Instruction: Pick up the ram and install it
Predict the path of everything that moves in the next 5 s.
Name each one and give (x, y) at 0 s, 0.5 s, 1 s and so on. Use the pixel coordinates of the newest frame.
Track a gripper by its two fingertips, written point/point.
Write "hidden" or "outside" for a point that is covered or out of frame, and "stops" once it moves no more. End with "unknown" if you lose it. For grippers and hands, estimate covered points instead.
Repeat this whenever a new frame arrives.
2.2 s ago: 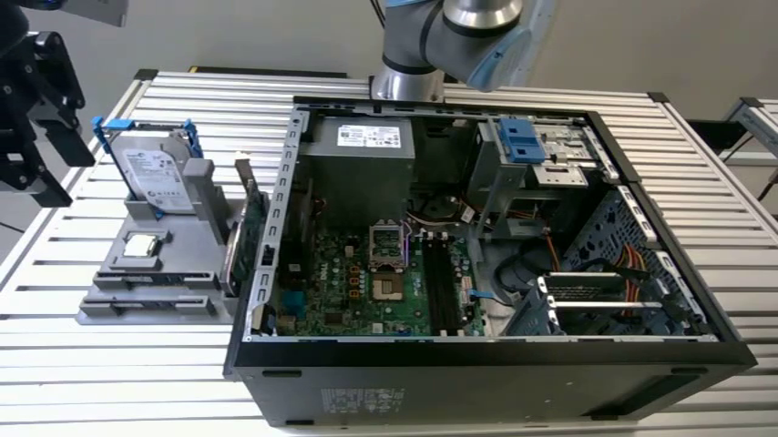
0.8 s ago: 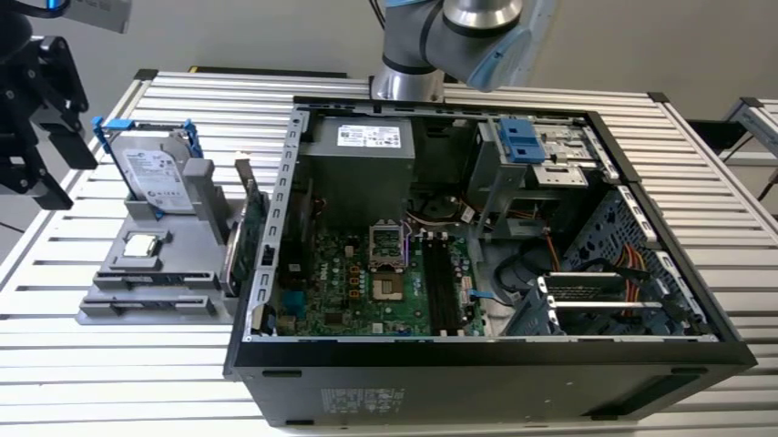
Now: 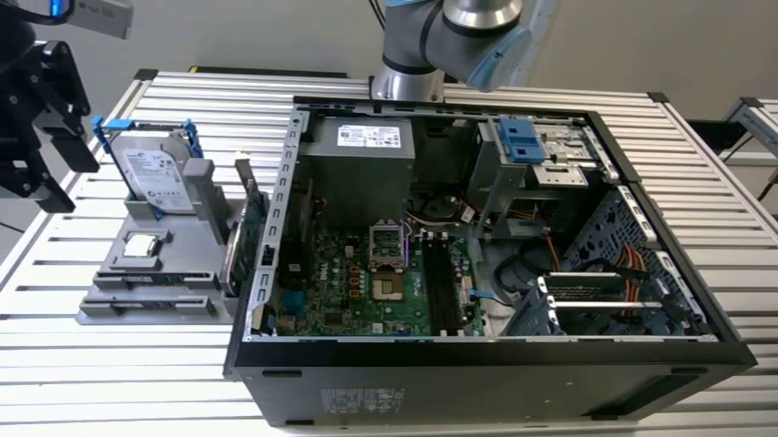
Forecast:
gripper: (90, 146)/(45, 218) (92, 148)/(47, 220) (93, 150)/(49, 222) (94, 152)/(51, 224) (95, 154)/(52, 226) (97, 156)/(54, 228) (98, 158)/(55, 230) (99, 160)/(57, 232) (100, 162)/(58, 234) stops

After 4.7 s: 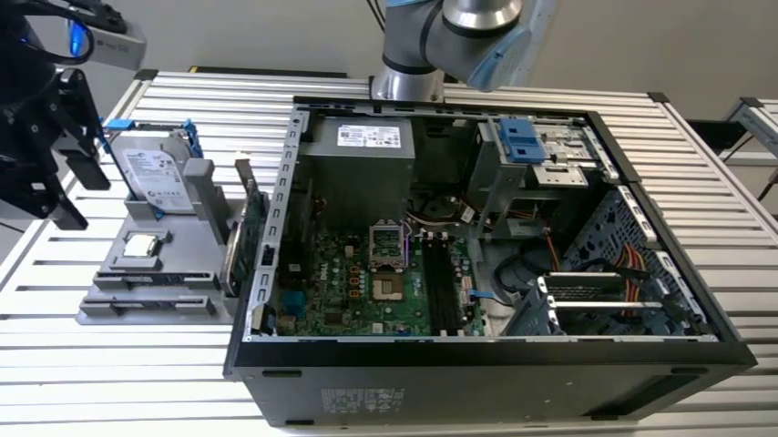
gripper: (102, 165)/(60, 236) (103, 167)/(62, 238) (104, 169)/(63, 240) (105, 171)/(65, 242) (107, 173)/(67, 244) (108, 175)/(68, 246) (109, 177)/(70, 248) (110, 179)/(71, 250) (111, 181)/(73, 251) stops

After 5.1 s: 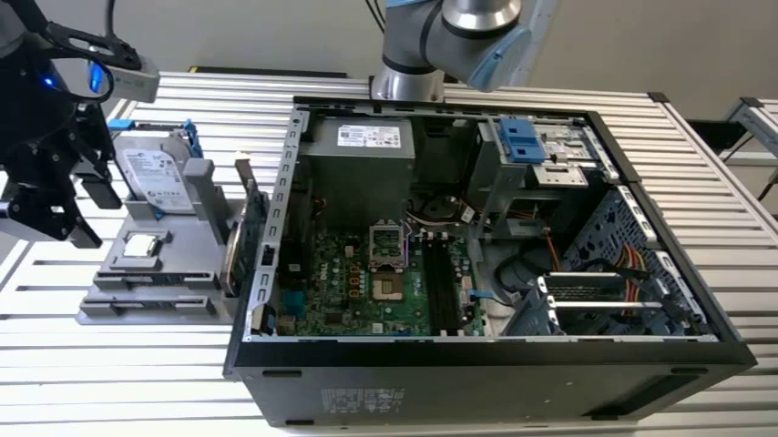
gripper: (114, 185)/(76, 255) (115, 187)/(78, 257) (116, 189)/(80, 259) (117, 191)/(81, 261) (119, 193)/(83, 263) (120, 194)/(84, 264) (121, 196)/(86, 266) (122, 198)/(87, 268) (123, 200)/(89, 270) stops

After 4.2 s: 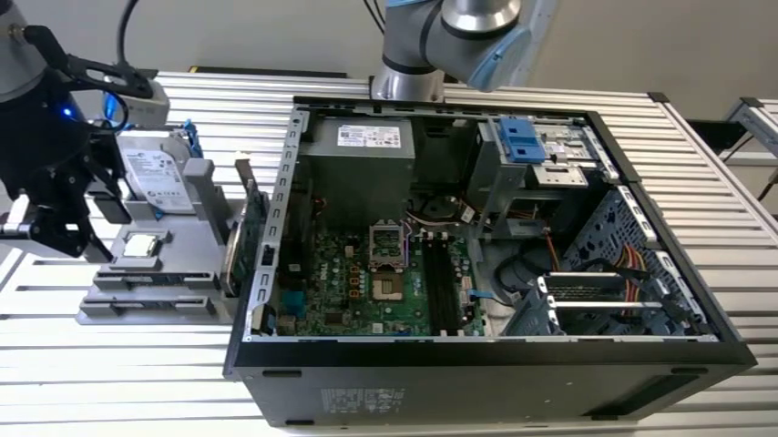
gripper: (123, 201)/(89, 270) (124, 203)/(90, 272) (125, 205)/(91, 274) (126, 207)/(93, 276) (127, 210)/(94, 279) (128, 212)/(95, 282) (129, 215)/(96, 285) (129, 218)/(97, 288) (130, 221)/(98, 291) stops

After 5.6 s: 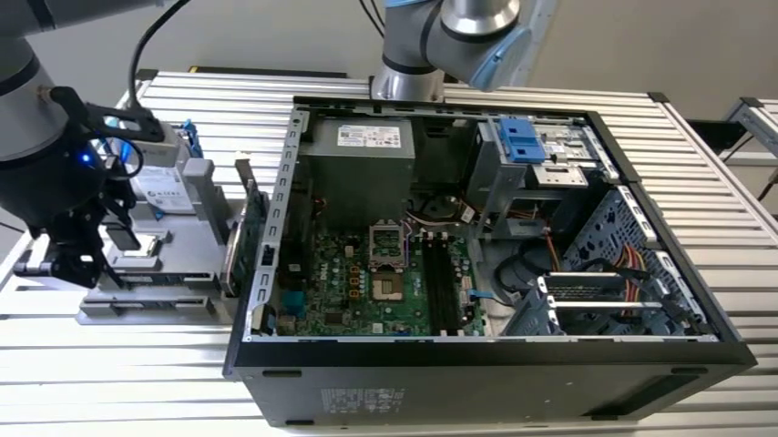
gripper: (133, 228)/(101, 298) (134, 230)/(103, 300) (135, 232)/(105, 302) (136, 234)/(106, 303) (137, 236)/(107, 305) (138, 237)/(109, 306) (139, 239)/(110, 308) (140, 241)/(112, 309) (142, 243)/(113, 311) stops

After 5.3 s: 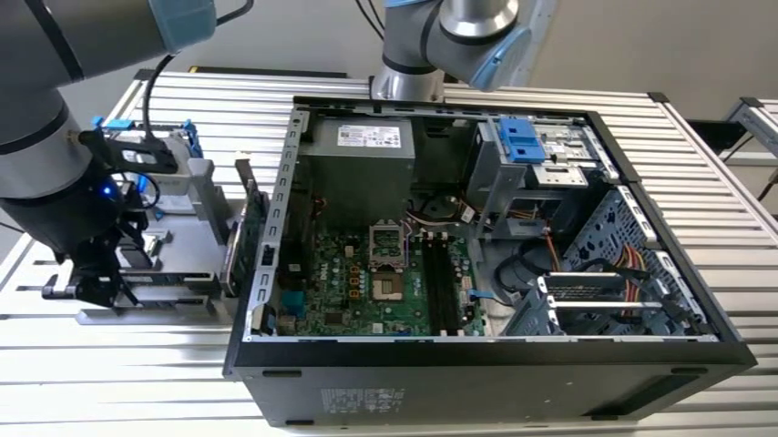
gripper: (145, 248)/(117, 316) (146, 250)/(119, 318) (147, 252)/(121, 320) (148, 256)/(122, 323) (150, 258)/(123, 325) (151, 260)/(125, 327) (152, 261)/(126, 328) (153, 264)/(129, 330) stops

